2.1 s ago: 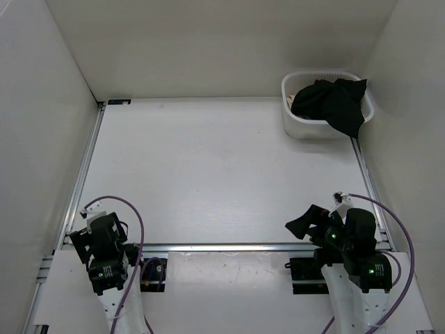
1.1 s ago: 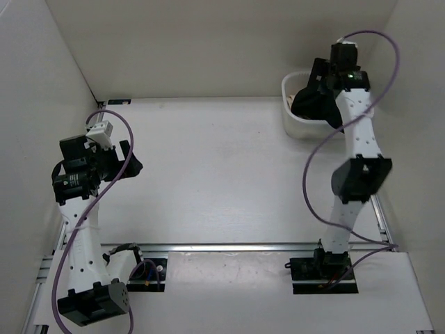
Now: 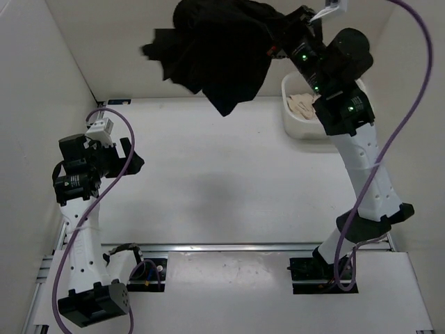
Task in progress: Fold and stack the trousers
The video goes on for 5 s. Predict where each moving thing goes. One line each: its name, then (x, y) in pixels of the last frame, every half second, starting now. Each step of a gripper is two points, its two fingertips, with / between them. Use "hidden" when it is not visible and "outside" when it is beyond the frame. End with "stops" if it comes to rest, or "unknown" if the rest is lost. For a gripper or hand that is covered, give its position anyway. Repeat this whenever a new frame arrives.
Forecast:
black trousers: (216, 50) (211, 106) (207, 160) (213, 169) (208, 192) (193, 195) (193, 195) (201, 187) (210, 171) stops
robot's left gripper: (120, 163)/(143, 160) (109, 153)/(134, 150) (146, 176)/(166, 175) (177, 178)/(183, 178) (143, 159)/(148, 159) (122, 179)/(145, 177) (130, 228)/(152, 232) (118, 209)/(119, 209) (90, 203)/(92, 203) (63, 210)/(84, 197) (92, 223)/(105, 213)
robot's right gripper: (250, 20)/(252, 21) (240, 164)/(256, 173) (216, 152)/(236, 151) (246, 186)/(246, 186) (275, 204)/(284, 207) (260, 160)/(275, 164) (201, 161)/(215, 162) (264, 162)/(264, 162) (300, 177)/(306, 181) (303, 188)/(313, 200) (294, 184)/(297, 187)

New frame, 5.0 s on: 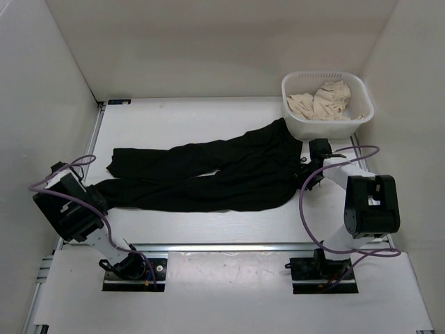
black trousers: (211, 173) (214, 169) (221, 173) (227, 175) (224, 176) (222, 178) (222, 178) (223, 174) (219, 193) (224, 186) (235, 159)
robot's left gripper: (92, 223)/(105, 213) (72, 195)/(72, 195) (102, 211)/(118, 203) (110, 207)/(110, 207) (76, 181)/(82, 179) (80, 205)/(98, 195) (86, 208)/(105, 195) (94, 200)/(94, 200) (76, 212)/(76, 212) (80, 239)/(80, 239) (89, 159)/(89, 159)
robot's right gripper: (294, 184)/(297, 187) (323, 151)/(323, 151) (326, 175)/(326, 175) (332, 178)/(332, 178) (335, 179)/(335, 179) (334, 180)/(334, 180) (341, 181)/(341, 181) (341, 183)/(341, 183) (347, 198)/(347, 198) (347, 229)/(347, 229) (372, 133)/(372, 133)

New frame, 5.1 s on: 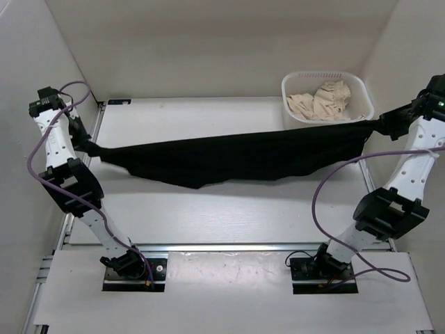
black trousers: (236, 156) (227, 181) (225, 198) (225, 199) (225, 199) (225, 201) (232, 195) (226, 204) (222, 211) (222, 215) (222, 218)
robot's left gripper: (89, 152)/(89, 152) (84, 205)/(85, 205) (74, 228)/(88, 221) (76, 170)/(99, 160) (123, 156)/(142, 151) (136, 155)/(136, 155) (105, 118)/(105, 118) (87, 157)/(87, 157) (81, 193)/(81, 193) (68, 190)/(68, 190) (71, 223)/(71, 223)
robot's right gripper: (374, 128)/(374, 128) (350, 207)/(350, 207) (352, 222)/(359, 237) (359, 179)/(370, 197) (334, 158)/(342, 173) (338, 168)/(338, 168) (351, 159)/(351, 159) (351, 176)/(351, 176) (341, 220)/(341, 220) (346, 223)/(346, 223) (342, 242)/(342, 242)

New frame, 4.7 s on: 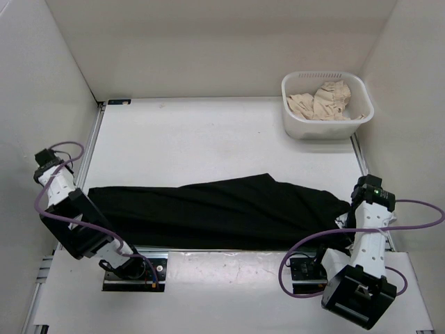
black trousers: (222, 216) (222, 219) (222, 219) (223, 215) (223, 198) (224, 190) (224, 190) (223, 192) (210, 192) (201, 190) (199, 190)
robot's left gripper: (72, 210)/(72, 210) (70, 228)/(73, 225) (80, 220)/(92, 214) (95, 216)/(103, 214) (98, 177)/(107, 175) (78, 190)/(96, 184) (86, 202)/(103, 196) (85, 212)/(103, 206) (93, 214)/(110, 210) (96, 211)/(114, 210) (97, 211)/(115, 209)
robot's right gripper: (341, 240)/(341, 240) (339, 236)/(347, 248) (346, 212)/(351, 218) (325, 213)/(325, 213) (326, 172)/(326, 172) (324, 160)/(338, 173) (316, 202)/(329, 223) (327, 204)/(329, 208) (322, 160)/(322, 161) (222, 182)/(222, 182) (193, 196)/(211, 185)

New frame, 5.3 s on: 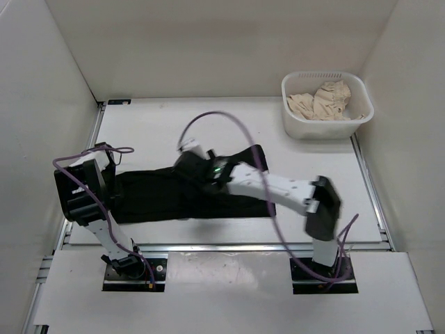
black trousers: (198, 190) (198, 190) (219, 189) (245, 189) (242, 192) (238, 196) (238, 196) (234, 195) (226, 194) (221, 191) (219, 188)
robot's left gripper: (98, 211)/(116, 209) (99, 210)/(117, 208) (101, 209)/(120, 206) (106, 196)/(124, 192) (127, 195)/(145, 193) (127, 185)/(146, 183) (174, 185)/(193, 189) (200, 206)/(204, 206) (178, 176)/(190, 177) (190, 167)/(209, 176) (197, 170)/(197, 170)
robot's right gripper: (193, 187)/(215, 175) (260, 190)/(281, 196) (275, 190)/(275, 190) (276, 147)/(276, 147) (212, 207)/(212, 207) (199, 213)/(213, 196) (259, 173)/(281, 171) (263, 193)/(269, 194) (254, 210)/(257, 211) (251, 204)/(254, 205) (251, 204)/(253, 205)

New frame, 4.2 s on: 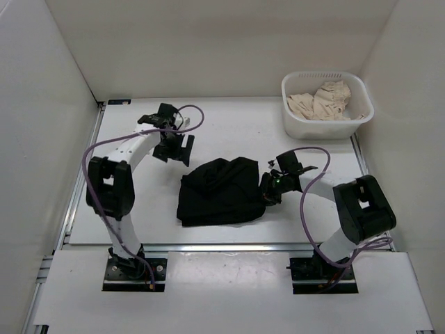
black trousers: (222, 193) (220, 190) (218, 186) (217, 184) (217, 184) (217, 183) (217, 183) (217, 183) (217, 184) (220, 189) (218, 192)
robot's left gripper: (169, 162)/(189, 165) (193, 179)/(208, 187) (192, 141)/(193, 142) (165, 148)/(185, 151) (164, 189)/(183, 190) (185, 198)/(185, 198) (175, 194)/(190, 192) (177, 199)/(181, 198) (180, 187)/(180, 187) (181, 224)/(181, 224) (173, 228)/(188, 231)
robot's right gripper: (251, 204)/(254, 205) (251, 203)/(253, 205) (250, 203)/(252, 204) (255, 181)/(270, 186) (212, 142)/(228, 137) (205, 153)/(213, 152) (202, 150)/(207, 149) (202, 150)/(205, 149) (204, 151)/(204, 151) (200, 151)/(200, 151) (204, 145)/(222, 147)

